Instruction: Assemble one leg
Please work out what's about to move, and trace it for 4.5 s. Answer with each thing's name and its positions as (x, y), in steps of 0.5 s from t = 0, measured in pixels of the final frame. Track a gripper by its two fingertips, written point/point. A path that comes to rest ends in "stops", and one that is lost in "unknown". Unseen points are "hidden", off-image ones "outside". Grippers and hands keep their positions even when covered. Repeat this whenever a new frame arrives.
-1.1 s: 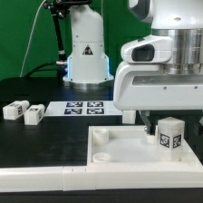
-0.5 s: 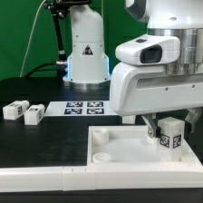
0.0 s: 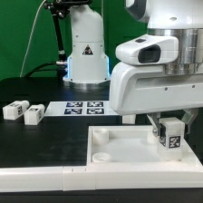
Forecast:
gripper: (164, 135)/(180, 133) (163, 134)/(181, 136) (164, 133)/(178, 137) (158, 134)/(194, 139) (159, 135)/(201, 136) (162, 138)/(196, 132) (164, 139)/(191, 131) (171, 137)/(184, 133) (165, 136)/(183, 135) (158, 135)/(177, 138)

